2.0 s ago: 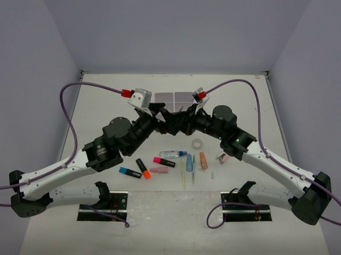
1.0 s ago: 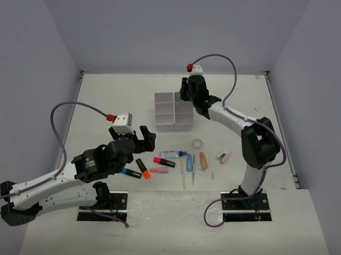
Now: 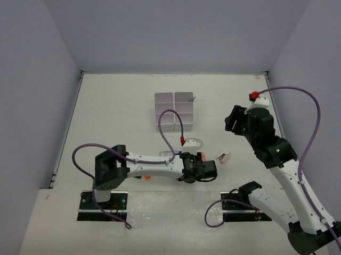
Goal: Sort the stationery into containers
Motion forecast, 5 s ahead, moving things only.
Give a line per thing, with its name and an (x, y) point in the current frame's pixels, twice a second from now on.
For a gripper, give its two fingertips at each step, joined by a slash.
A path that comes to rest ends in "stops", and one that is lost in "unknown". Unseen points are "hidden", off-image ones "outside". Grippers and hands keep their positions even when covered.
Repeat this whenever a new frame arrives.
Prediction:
thin yellow pen: (183, 174) (183, 174) (183, 173) (180, 169) (172, 160) (165, 152) (163, 153) (163, 152) (162, 151) (171, 152) (181, 152)
clear pen cap: hidden hidden hidden (213, 175) (213, 175) (213, 175) (213, 175) (212, 175) (210, 172) (206, 153) (201, 134)
robot's left gripper: (180, 170)/(194, 169) (180, 175)/(187, 175) (178, 174)/(182, 174) (177, 172)/(177, 172) (174, 157)/(174, 157) (163, 152)/(163, 152) (162, 155)/(162, 155) (162, 154)/(162, 154) (160, 152)/(160, 152) (159, 150)/(159, 150) (178, 155)/(178, 155)
robot's right gripper: (227, 118)/(239, 120) (225, 124)/(236, 126) (223, 127)/(232, 127) (220, 132)/(226, 133) (212, 157)/(219, 157) (210, 169)/(216, 170) (210, 173)/(215, 174) (210, 173)/(212, 174) (210, 175)/(211, 175) (208, 172)/(209, 172) (199, 127)/(200, 127)

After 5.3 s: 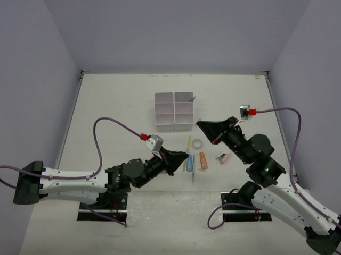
clear pen cap: (198, 122) (195, 127) (192, 131) (194, 131) (195, 132) (196, 131) (195, 133) (193, 133) (193, 135) stops
robot's right gripper: (198, 122)/(199, 122) (196, 126)/(196, 126) (193, 131)/(193, 131) (195, 131)/(195, 131) (195, 131)/(196, 131) (196, 131)/(196, 131) (195, 132)/(195, 132) (194, 133)/(194, 133) (193, 135)/(193, 135) stops

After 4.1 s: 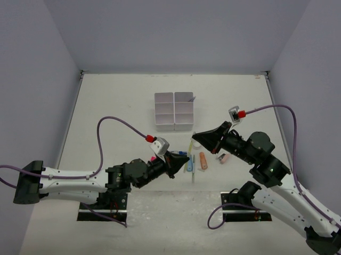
robot's right gripper: (193, 135)/(193, 135) (193, 136)/(193, 136) (194, 137)/(194, 137) (195, 136)/(196, 136) (195, 136)/(195, 136) (195, 136)/(196, 136) (195, 136)/(195, 136) (195, 138)/(195, 138) (193, 141)/(193, 140) (190, 140)/(191, 139) (189, 146)/(189, 146)

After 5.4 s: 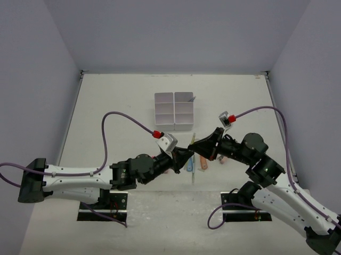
thin yellow pen: (190, 150) (190, 151) (190, 153) (190, 154) (189, 154) (184, 152) (178, 151) (180, 151) (182, 152) (183, 160) hidden
clear pen cap: (194, 137) (194, 138) (194, 140) (194, 141) (193, 141) (190, 139) (187, 138) (188, 138) (190, 139) hidden hidden
robot's left gripper: (193, 151)/(194, 152) (192, 151)/(193, 152) (193, 154)/(193, 155) (192, 154)/(193, 155) (191, 153)/(192, 154) (186, 149)/(187, 150) (184, 145)/(185, 146) (187, 143)/(188, 143) (186, 145)/(187, 146) (178, 141)/(188, 150) (179, 148)/(186, 153)
robot's right gripper: (188, 146)/(189, 145) (187, 148)/(191, 141) (192, 137)/(196, 132) (192, 138)/(195, 135) (192, 138)/(192, 138) (187, 138)/(188, 137) (184, 137)/(184, 137) (185, 138)/(185, 138) (186, 139)/(186, 139) (193, 131)/(193, 131) (205, 125)/(205, 125)

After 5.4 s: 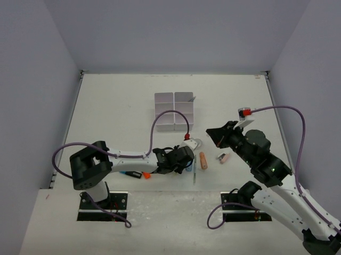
thin yellow pen: hidden hidden hidden (186, 156) (191, 157) stops
thin green pen: (194, 169) (194, 169) (200, 172) (205, 174) stops
orange correction tape: (203, 160) (203, 160) (208, 161) (212, 161) stops
robot's left gripper: (178, 162)/(182, 165) (180, 166)/(184, 169) (181, 167)/(181, 167) (187, 155)/(187, 155) (189, 157)/(190, 157) stops
robot's right gripper: (208, 129)/(208, 129) (209, 131)/(209, 131) (208, 132)/(208, 132) (201, 135)/(201, 135) (202, 135)/(202, 135) (199, 137)/(199, 137) (202, 134)/(202, 134) (202, 134)/(203, 134) (201, 135)/(201, 135) (200, 138)/(200, 137) (197, 138)/(197, 138)

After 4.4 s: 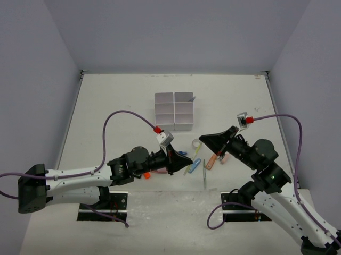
thin yellow pen: (193, 158) (192, 157) (192, 154) (193, 150) (195, 147) (195, 146) (194, 146) stops
clear pen cap: (201, 144) (200, 141) (199, 138) (199, 135) (200, 132) (200, 132) (200, 132) (199, 134) stops
robot's left gripper: (192, 160)/(192, 161) (191, 160)/(191, 160) (191, 155)/(191, 155) (192, 153)/(192, 153) (195, 151)/(197, 154) (197, 153)/(199, 156) (198, 152)/(199, 153) (198, 154)/(198, 155) (197, 156)/(197, 156) (197, 155)/(197, 156) (194, 153)/(194, 154)
robot's right gripper: (200, 136)/(201, 136) (198, 139)/(199, 138) (195, 141)/(197, 140) (193, 142)/(194, 141) (194, 140)/(194, 139) (194, 139)/(194, 138) (193, 140)/(194, 138) (196, 138)/(201, 133) (196, 131)/(198, 130) (196, 133)/(197, 132) (194, 134)/(195, 134)

